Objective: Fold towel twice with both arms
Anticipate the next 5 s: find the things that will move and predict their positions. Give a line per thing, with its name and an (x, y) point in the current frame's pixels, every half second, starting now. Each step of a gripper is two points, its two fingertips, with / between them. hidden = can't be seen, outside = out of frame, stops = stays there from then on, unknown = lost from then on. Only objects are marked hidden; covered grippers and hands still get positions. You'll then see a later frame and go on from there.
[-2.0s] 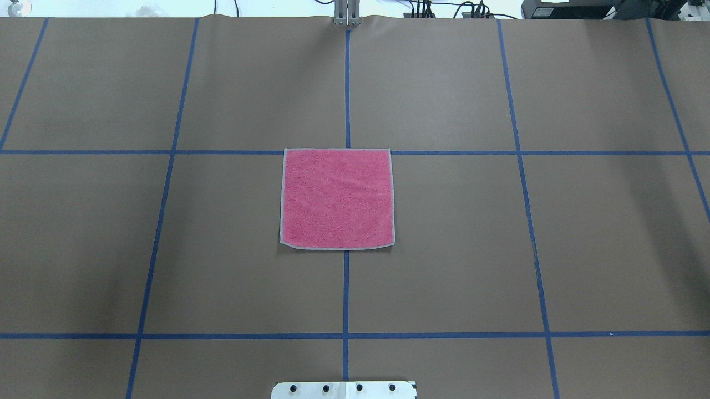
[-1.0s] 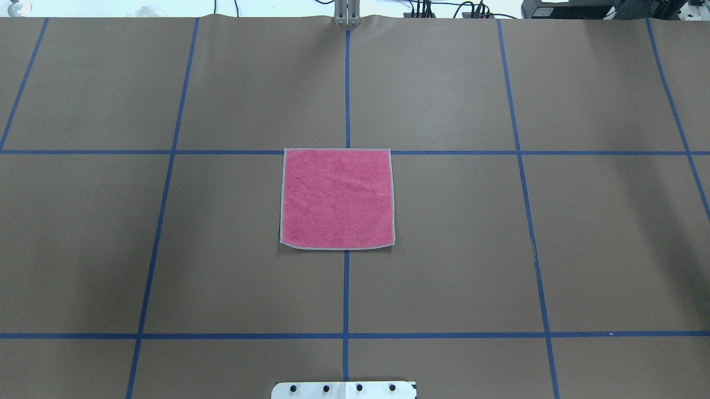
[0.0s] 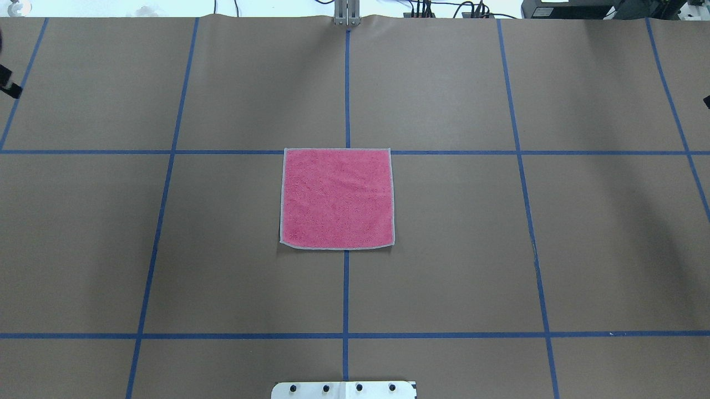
robot's left gripper: (21, 98)/(64, 100) (133, 131)/(173, 120) (212, 161)/(250, 144) (243, 187)/(279, 167) (258, 205)/(294, 185) (265, 223)/(301, 204) (271, 240)/(303, 224) (274, 245)/(302, 231) (277, 244)/(298, 234) (282, 242)/(292, 238) (287, 240)/(288, 240)
robot's right gripper: (703, 107)/outside (687, 105)/outside (600, 109)/(638, 113) (520, 130)/(557, 142) (460, 156)/(496, 171) (433, 187)/(470, 201) (420, 212)/(458, 224) (415, 223)/(453, 234) (414, 224)/(452, 235) stops

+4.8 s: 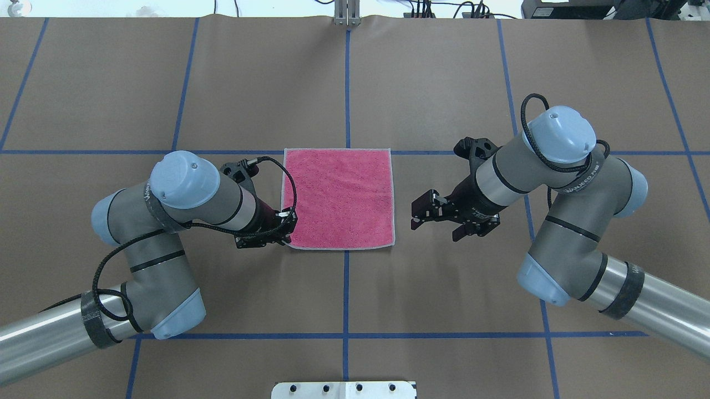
robot's left gripper: (284, 242)/(291, 238) (288, 240)/(288, 240) (288, 241)/(288, 241) (288, 241)/(288, 241) (287, 241)/(287, 241) (288, 241)/(288, 241) (288, 241)/(288, 241) (288, 241)/(288, 241) (288, 241)/(288, 241) (291, 238)/(291, 238) (288, 227)/(288, 227)
robot's right gripper: (413, 227)/(451, 238) (408, 236)/(447, 246) (393, 242)/(432, 250) (380, 238)/(418, 245) (374, 234)/(411, 242) (373, 234)/(406, 241) (375, 236)/(400, 242) (376, 238)/(399, 244) (385, 241)/(388, 241) (386, 238)/(386, 238) (387, 221)/(387, 222)

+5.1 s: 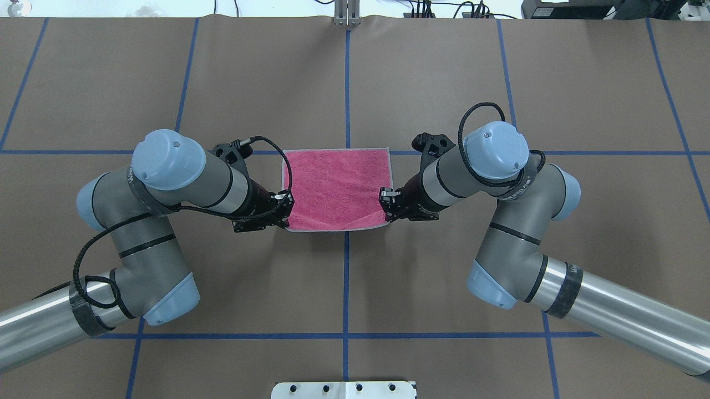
pink and grey towel: (337, 191) (336, 181) (335, 177) (335, 173) (334, 171) stops
robot's left gripper: (287, 225)/(287, 225) (282, 207)/(282, 207) (277, 199)/(278, 199) (283, 188)/(283, 188) (279, 172)/(279, 172) (276, 165)/(277, 165) (281, 163)/(281, 163) (282, 162)/(282, 162) (283, 158)/(283, 158) stops
robot's right gripper: (387, 219)/(388, 220) (386, 206)/(386, 206) (388, 192)/(389, 192) (388, 177)/(388, 177) (384, 171)/(385, 171) (384, 163)/(384, 163) (386, 156)/(387, 157) (383, 153)/(383, 153) stops

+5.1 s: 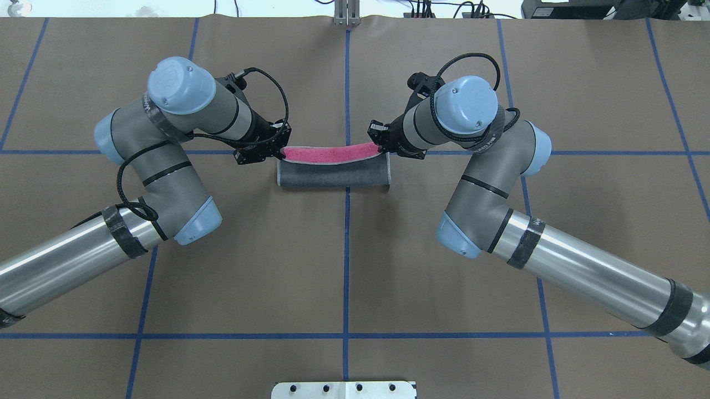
robot's left gripper: (283, 156)/(283, 156) (284, 156)/(284, 156) (281, 157)/(287, 153) (262, 152)/(291, 132) (271, 149)/(288, 137) (278, 146)/(278, 146) (273, 144)/(273, 144) (270, 145)/(270, 145) (269, 146)/(269, 146) (264, 146)/(264, 146) (262, 147)/(262, 147)
robot's right gripper: (380, 150)/(381, 150) (378, 152)/(378, 153) (373, 147)/(384, 152) (365, 135)/(396, 151) (367, 143)/(384, 152) (376, 161)/(376, 161) (379, 167)/(379, 167) (381, 157)/(381, 157) (379, 151)/(379, 151) (383, 128)/(383, 128) (378, 118)/(378, 118)

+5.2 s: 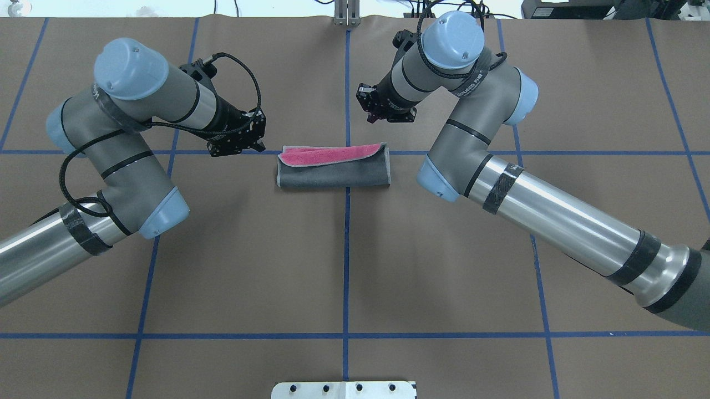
robot's left gripper: (262, 148)/(262, 148) (268, 158)/(268, 158) (276, 166)/(276, 166) (286, 165)/(286, 165) (283, 161)/(283, 161) (285, 150)/(285, 150) (283, 131)/(284, 131) (272, 127)/(296, 110) (271, 136)/(302, 112) (275, 161)/(304, 135) (286, 183)/(313, 155)
robot's right gripper: (371, 119)/(371, 119) (365, 123)/(365, 123) (366, 123)/(366, 123) (369, 122)/(369, 122) (371, 120)/(371, 120) (372, 118)/(372, 118) (375, 120)/(375, 120) (382, 125)/(390, 129) (379, 127)/(413, 142) (380, 138)/(416, 152) (383, 142)/(419, 155)

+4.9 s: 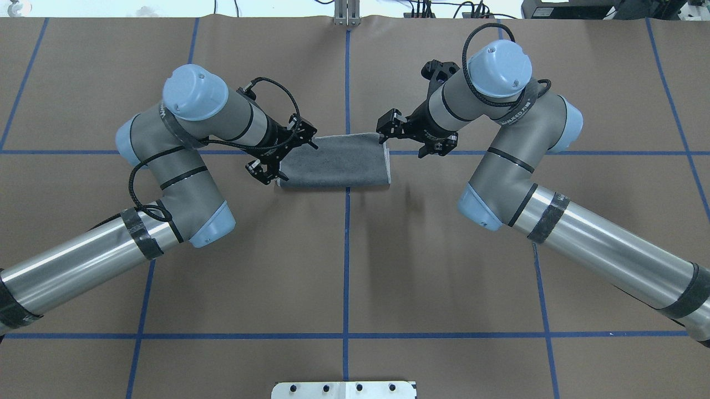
robot's left gripper: (288, 181)/(314, 152) (274, 191)/(300, 163) (277, 200)/(302, 174) (281, 198)/(300, 178) (282, 191)/(295, 177) (283, 175)/(284, 174) (284, 161)/(285, 160) (298, 141)/(299, 141) (312, 126)/(313, 125) (319, 121)/(319, 121) (309, 118)/(310, 118)

